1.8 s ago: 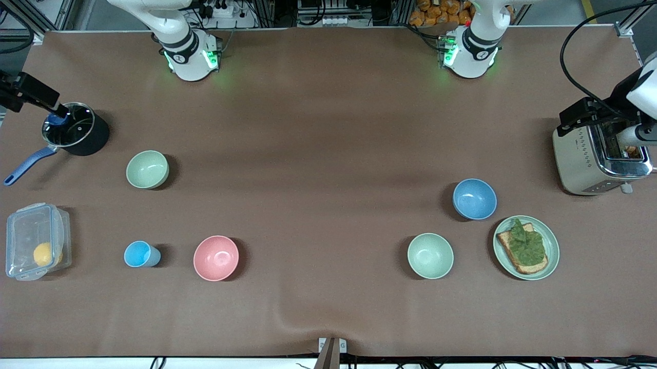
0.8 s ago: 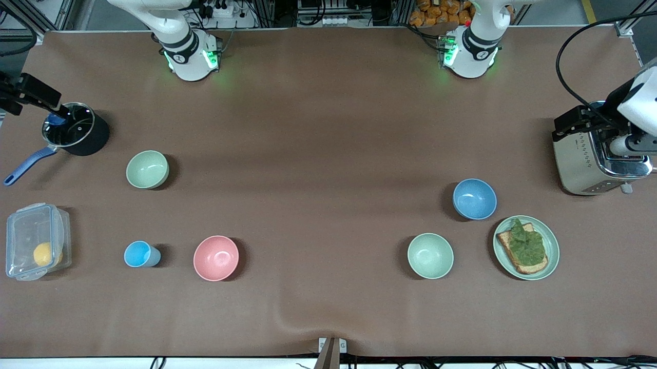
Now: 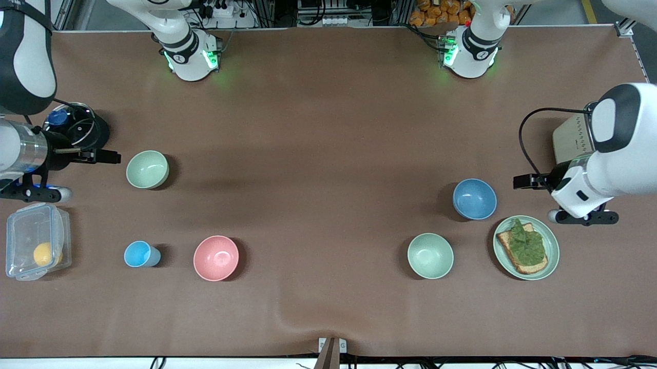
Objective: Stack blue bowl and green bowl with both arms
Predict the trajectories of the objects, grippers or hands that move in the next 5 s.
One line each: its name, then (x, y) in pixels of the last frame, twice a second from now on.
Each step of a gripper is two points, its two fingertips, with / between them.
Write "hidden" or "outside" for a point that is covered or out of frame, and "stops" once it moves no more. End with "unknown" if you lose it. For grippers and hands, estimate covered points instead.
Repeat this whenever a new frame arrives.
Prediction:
green bowl: (147, 169) (147, 169) (147, 169) (147, 169) (147, 169) (147, 169) (147, 169) (147, 169) (152, 163) (164, 155) (200, 150)
blue bowl: (474, 199) (474, 199) (474, 199) (474, 199) (474, 199) (474, 199) (473, 199) (472, 199) (471, 202) (473, 206) (478, 213)
robot's left gripper: (516, 185)/(550, 185) (495, 184)/(525, 184) (488, 183)/(516, 183) (496, 194)/(524, 193) (489, 206)/(517, 204) (482, 205)/(509, 203) (479, 205)/(501, 202) (484, 204)/(492, 203) (487, 204)/(489, 204) (488, 205)/(491, 205) (498, 211)/(500, 211)
robot's right gripper: (83, 156)/(118, 158) (88, 152)/(121, 155) (95, 156)/(127, 157) (96, 156)/(125, 154) (104, 165)/(131, 162) (106, 166)/(131, 163) (113, 167)/(133, 164) (124, 168)/(135, 167) (134, 168)/(135, 168) (147, 162)/(148, 162) (180, 155)/(182, 155)

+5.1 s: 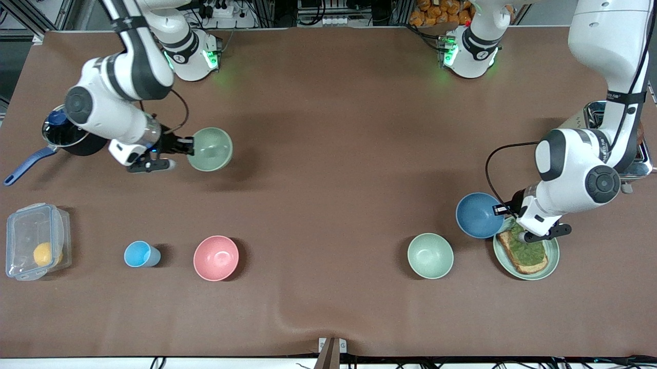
green bowl: (209, 149) (252, 147) (295, 146) (314, 149) (327, 152) stops
blue bowl: (479, 215) (468, 213) (457, 211) (447, 210) (438, 209) (433, 207) (422, 203) (392, 175) (367, 154) (352, 149) (340, 146)
robot's left gripper: (497, 212)/(499, 211) (494, 212)/(496, 212) (474, 206)/(475, 206) (454, 201)/(455, 201) (455, 201)/(456, 201) (455, 201)/(456, 201) (437, 195)/(438, 194) (409, 167)/(410, 166) (382, 148)/(383, 147) (361, 138)/(363, 138) (358, 145)/(359, 145)
robot's right gripper: (192, 153)/(193, 153) (243, 142)/(245, 142) (279, 137)/(280, 138) (305, 141)/(306, 141) (316, 142)/(316, 143) (314, 142)/(321, 149) (310, 136)/(322, 151) (295, 133)/(307, 157) (284, 153)/(291, 178) (289, 158)/(295, 182) (301, 158)/(305, 182)

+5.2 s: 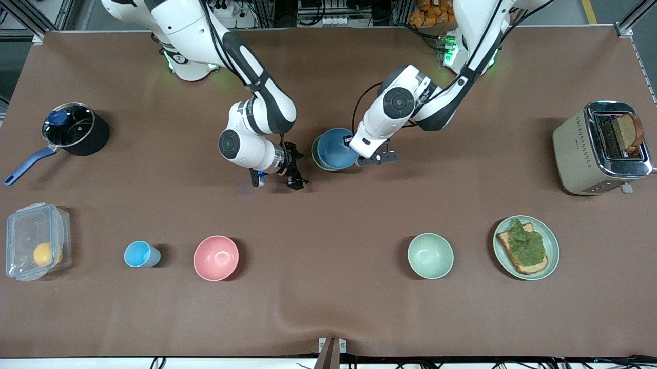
robot's left gripper: (356, 147)/(357, 146) (350, 146)/(351, 146) (348, 147)/(350, 147) (338, 151)/(357, 148) (350, 160)/(378, 154) (398, 185)/(427, 175) (458, 197)/(490, 186) (497, 194)/(528, 180) (523, 178)/(557, 165) (542, 153)/(581, 144) (543, 131)/(586, 131)
robot's right gripper: (302, 158)/(307, 182) (302, 157)/(307, 181) (303, 157)/(307, 181) (303, 158)/(307, 182) (302, 157)/(308, 181) (289, 150)/(298, 174) (251, 141)/(264, 165) (203, 134)/(222, 158) (137, 140)/(162, 157) (96, 150)/(126, 163) (51, 142)/(86, 148)

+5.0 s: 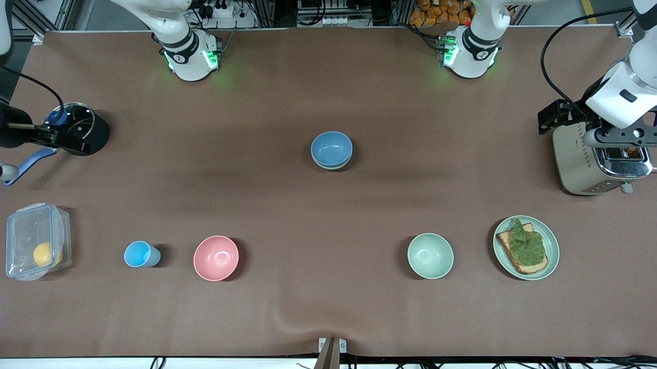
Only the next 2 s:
robot's right gripper: (53, 142)/(88, 149) (44, 132)/(83, 136) (38, 137)/(77, 142) stops

